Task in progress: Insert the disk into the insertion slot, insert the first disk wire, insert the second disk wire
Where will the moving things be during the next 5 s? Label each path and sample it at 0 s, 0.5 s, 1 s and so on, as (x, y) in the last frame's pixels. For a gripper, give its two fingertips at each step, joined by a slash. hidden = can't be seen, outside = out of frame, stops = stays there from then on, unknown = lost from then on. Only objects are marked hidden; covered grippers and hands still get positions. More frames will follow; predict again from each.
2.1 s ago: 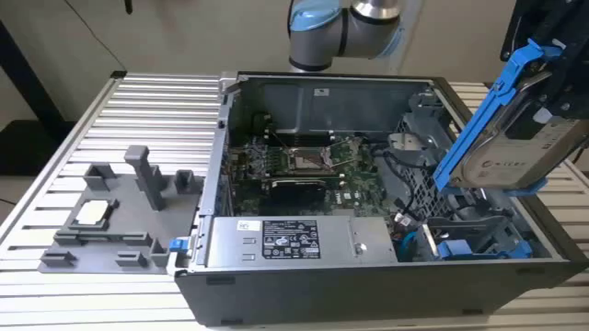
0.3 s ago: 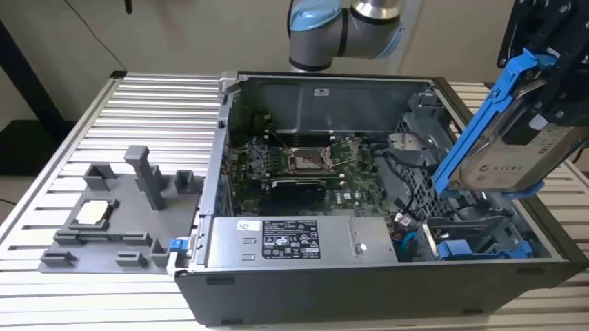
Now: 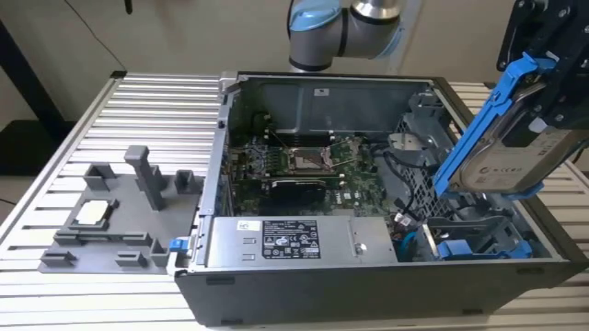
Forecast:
hard disk in blue caddy: (527, 134) (532, 142) (536, 150) (534, 162) (530, 170) (525, 177) (520, 182) (515, 187) (511, 193) (507, 197) (503, 202)
gripper: (499, 127)/(513, 144) (502, 133)/(516, 149) (505, 140)/(520, 157) (505, 151)/(520, 168) (502, 159)/(516, 176) (498, 166)/(512, 183) (494, 172)/(506, 189) (490, 177)/(502, 194) (488, 181)/(500, 198) (485, 186)/(497, 203) (482, 191)/(493, 208)

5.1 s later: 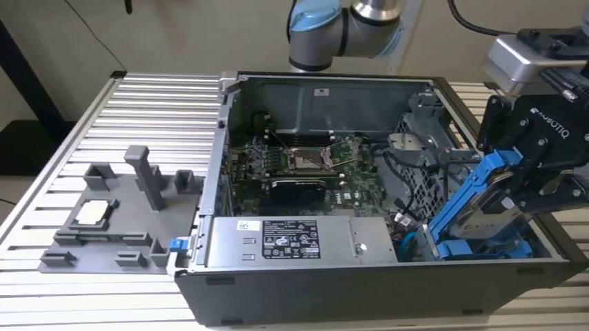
hard disk in blue caddy: (502, 203) (500, 206) (498, 210) (495, 213) (493, 216) (492, 217) (492, 218) (492, 218) stops
gripper: (481, 192)/(492, 209) (477, 197)/(488, 214) (473, 202)/(484, 218) (470, 206)/(480, 223) (469, 207)/(479, 223) (468, 205)/(480, 225) (467, 204)/(481, 227) (466, 200)/(484, 231) (466, 203)/(482, 229) (468, 208)/(478, 225) (464, 209)/(474, 226)

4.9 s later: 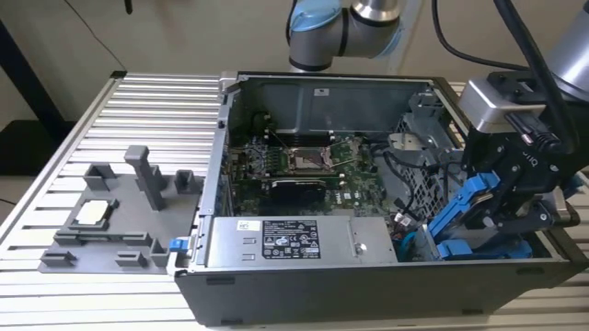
hard disk in blue caddy: (489, 220) (486, 224) (485, 227) (484, 228) (482, 231) (480, 234) (477, 237) (474, 240) (471, 244) stops
gripper: (466, 209)/(476, 226) (464, 209)/(473, 226) (463, 207)/(474, 228) (463, 206)/(476, 228) (463, 205)/(476, 228) (465, 199)/(479, 222) (469, 192)/(483, 215) (474, 183)/(488, 207) (472, 175)/(485, 198) (469, 163)/(481, 187) (473, 160)/(485, 183)

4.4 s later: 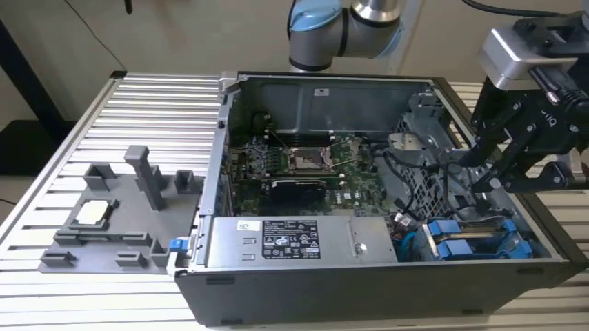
gripper: (469, 165)/(481, 188) (472, 161)/(484, 184) (479, 158)/(491, 181) (491, 158)/(504, 181) (498, 156)/(511, 179) (503, 155)/(516, 178) (502, 154)/(514, 177) (500, 153)/(512, 176) (500, 153)/(512, 176) (503, 159)/(508, 169) (504, 161)/(507, 168)

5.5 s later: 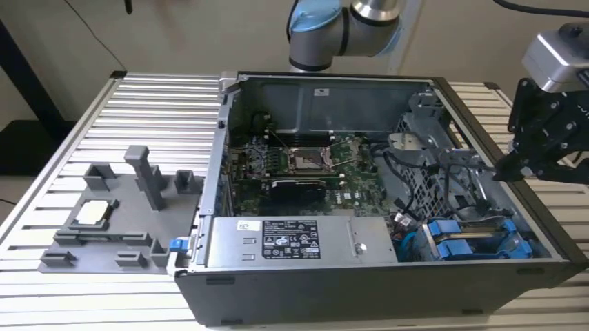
black disk cable: (463, 171) (462, 173) (462, 175) (462, 176) (462, 178) (462, 179) (462, 181) (463, 183) stops
gripper: (506, 169)/(510, 175) (502, 174)/(505, 180) (501, 180)/(505, 186) (497, 185)/(501, 192) (495, 189)/(499, 196) (495, 193)/(498, 200) (495, 198)/(499, 205) (495, 205)/(499, 211) (495, 210)/(499, 216) stops

